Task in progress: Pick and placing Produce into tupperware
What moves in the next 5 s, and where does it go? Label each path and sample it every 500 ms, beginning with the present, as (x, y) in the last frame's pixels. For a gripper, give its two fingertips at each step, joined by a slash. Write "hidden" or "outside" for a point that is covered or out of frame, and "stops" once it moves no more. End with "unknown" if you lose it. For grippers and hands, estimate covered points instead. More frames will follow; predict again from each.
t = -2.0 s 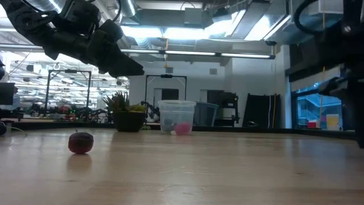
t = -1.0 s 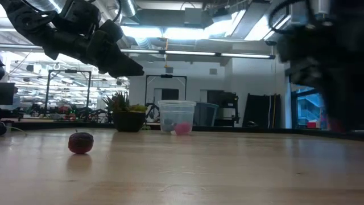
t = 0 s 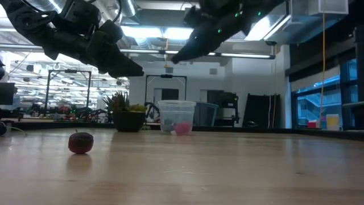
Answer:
small red berry: (176, 59) (176, 73) (175, 86) (175, 99) (176, 109) (177, 119) (177, 125) stops
robot's right gripper: (173, 59)/(172, 60) (172, 98)/(172, 97) (173, 100)/(173, 99) (173, 100)/(173, 99) (175, 90)/(175, 90) (216, 88)/(209, 91) (299, 58)/(274, 73) outside/(323, 15) outside outside/(363, 146) outside

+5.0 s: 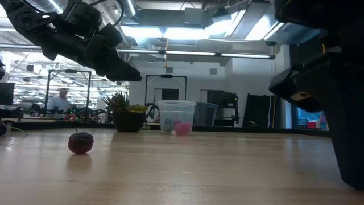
robot's right gripper: outside outside outside outside outside outside outside/(362, 180) outside/(353, 177) outside/(347, 175) outside (311, 153)/(298, 149)

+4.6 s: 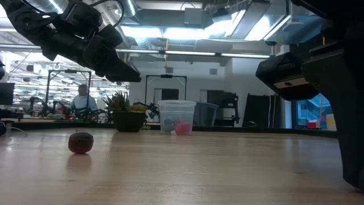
robot's left gripper: (141, 80)/(140, 77) (141, 80)/(139, 77) (141, 80)/(139, 77) (141, 80)/(140, 77) (141, 82)/(141, 79) (141, 82)/(141, 79) (141, 82)/(141, 79) (141, 82)/(141, 79) (141, 82)/(141, 79) (141, 81)/(141, 78) (139, 56)/(128, 48)
robot's right gripper: outside (276, 127)/(268, 125) (175, 62)/(175, 61) (181, 81)/(181, 81) (179, 91)/(179, 92) (177, 101)/(178, 101) (178, 102)/(179, 102) (176, 100)/(178, 100) (178, 91)/(179, 92) (211, 73)/(209, 75) (222, 64)/(220, 66)

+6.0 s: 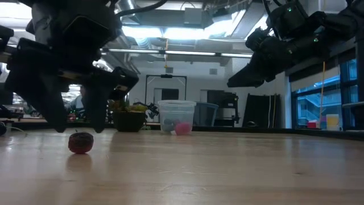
dark red wrinkled fruit: (81, 143) (81, 143) (83, 143) (102, 132) (131, 107) (160, 71) (173, 73) (175, 100) (176, 101) (176, 101) (175, 113)
robot's left gripper: (98, 130)/(64, 130) (100, 151)/(66, 152) (101, 152)/(69, 153) (98, 153)/(88, 154) (157, 84)/(154, 85) (176, 52)/(177, 51) (180, 85)/(181, 84) (179, 103)/(180, 103) stops

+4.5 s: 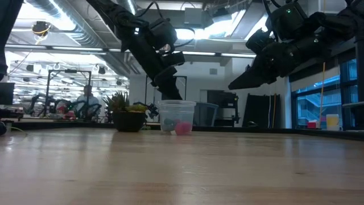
dark red wrinkled fruit: (176, 101) (175, 113) (175, 120) stops
robot's left gripper: (180, 102)/(181, 102) (179, 102)/(180, 103) (176, 101)/(179, 102) (139, 75)/(138, 72) (80, 85)/(82, 84) (18, 108)/(25, 111) (1, 113)/(10, 117) outside outside outside outside

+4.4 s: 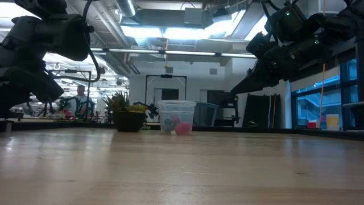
dark cherry with green stem: hidden hidden hidden hidden (137, 71) (172, 52) (177, 86) (178, 94) (178, 95) (180, 100) (182, 118)
robot's left gripper: outside outside outside outside (117, 91)/(117, 88) (175, 53)/(176, 50) (181, 90)/(183, 88) (180, 97)/(182, 96) stops

